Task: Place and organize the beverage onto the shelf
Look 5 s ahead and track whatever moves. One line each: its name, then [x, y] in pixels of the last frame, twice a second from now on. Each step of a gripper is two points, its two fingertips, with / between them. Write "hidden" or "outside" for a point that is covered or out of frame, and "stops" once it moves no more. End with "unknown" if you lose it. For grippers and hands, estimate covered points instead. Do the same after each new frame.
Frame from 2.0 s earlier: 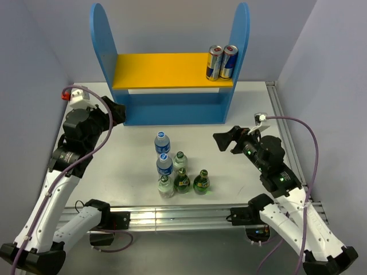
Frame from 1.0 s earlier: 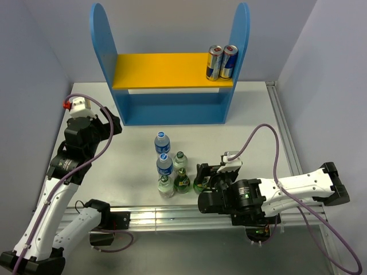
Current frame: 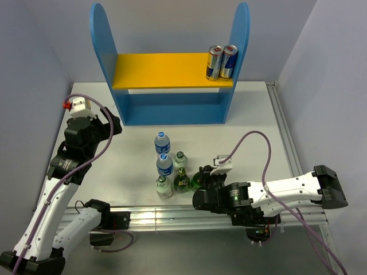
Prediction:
green glass bottle: [199, 180] [198, 175] [192, 127] [166, 74] [163, 69] [160, 66] stops
robot's left gripper: [97, 125]/[118, 119] [96, 125]/[118, 119] [96, 125]/[118, 119] [94, 126]/[115, 118] [92, 126]/[113, 118] [91, 126]/[112, 118] [91, 127]/[112, 119] [88, 127]/[109, 118] [134, 130]/[155, 132] [165, 166]/[189, 173] [161, 172]/[184, 176]
robot's right gripper: [202, 167]/[209, 166] [198, 162]/[206, 161] [193, 105]/[202, 104] [164, 43]/[173, 42] [158, 45]/[167, 44] [154, 42]/[162, 41] [145, 43]/[169, 41] [160, 67]/[187, 66] [202, 121]/[224, 122] [218, 136]/[240, 139] [230, 142]/[250, 145]

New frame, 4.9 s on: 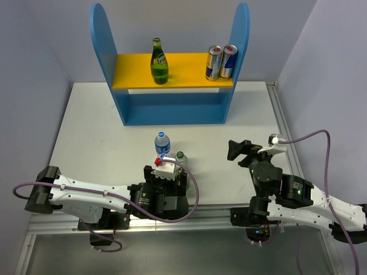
green glass bottle: [181, 181] [181, 181] [181, 181] hidden hidden hidden hidden hidden hidden [134, 73] [134, 67]
robot's left gripper: [160, 172]/[183, 176] [166, 170]/[188, 174] [166, 166]/[189, 170] [172, 166]/[195, 170] [177, 166]/[192, 168] [179, 167]/[186, 168] [177, 166]/[184, 168] [179, 148]/[187, 150] [129, 80]/[138, 79] [123, 47]/[131, 47] [125, 45]/[132, 44]

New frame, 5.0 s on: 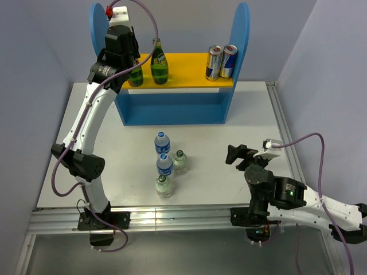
robot's left gripper: [124, 45]/[132, 44] [126, 43]/[137, 41] [118, 46]/[142, 43] [111, 68]/[136, 63] [130, 131]/[151, 130] [139, 137]/[159, 137] [145, 138]/[165, 139] [147, 133]/[167, 132] [153, 131]/[167, 131] [156, 134]/[168, 134] [157, 131]/[164, 131]

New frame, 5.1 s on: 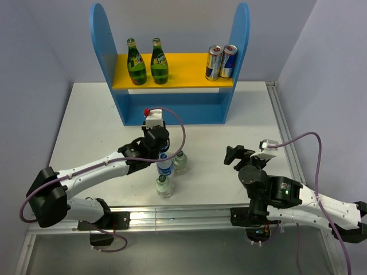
blue-label water bottle: [162, 145] [146, 132] [141, 116] [139, 111] hidden hidden hidden hidden hidden hidden [138, 107]
robot's left gripper: [156, 131]/[162, 131] [139, 116]/[146, 115] [132, 100]/[138, 98] [131, 96]/[137, 94] [130, 94]/[136, 92] [129, 93]/[136, 91] [124, 95]/[139, 89] [122, 96]/[140, 89] [125, 97]/[144, 92] [126, 101]/[145, 97] [124, 111]/[142, 107]

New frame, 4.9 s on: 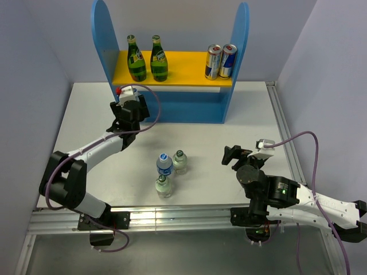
clear bottle with green cap: [164, 186] [164, 186] [164, 186] [164, 186] [167, 187] [174, 185] [185, 181] [190, 179] stops
robot's left gripper: [124, 110]/[142, 106] [129, 121]/[149, 117] [137, 144]/[156, 142] [136, 162]/[156, 160] [136, 180]/[156, 178] [143, 182]/[163, 181] [154, 177]/[174, 178] [157, 170]/[177, 171] [157, 165]/[174, 164] [156, 164]/[170, 162] [135, 143]/[149, 139]

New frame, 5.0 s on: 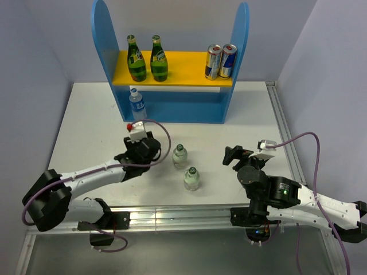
blue-label water bottle: [138, 107] [138, 107] [137, 103] [136, 99] [135, 95] stops
robot's left gripper: [137, 145]/[150, 142] [135, 125]/[147, 122] [138, 113]/[150, 110] [140, 109]/[151, 105] [140, 105]/[152, 101] [138, 105]/[154, 99] [138, 107]/[155, 102] [143, 111]/[161, 108] [144, 117]/[164, 116] [144, 158]/[165, 159] [152, 170]/[171, 173]

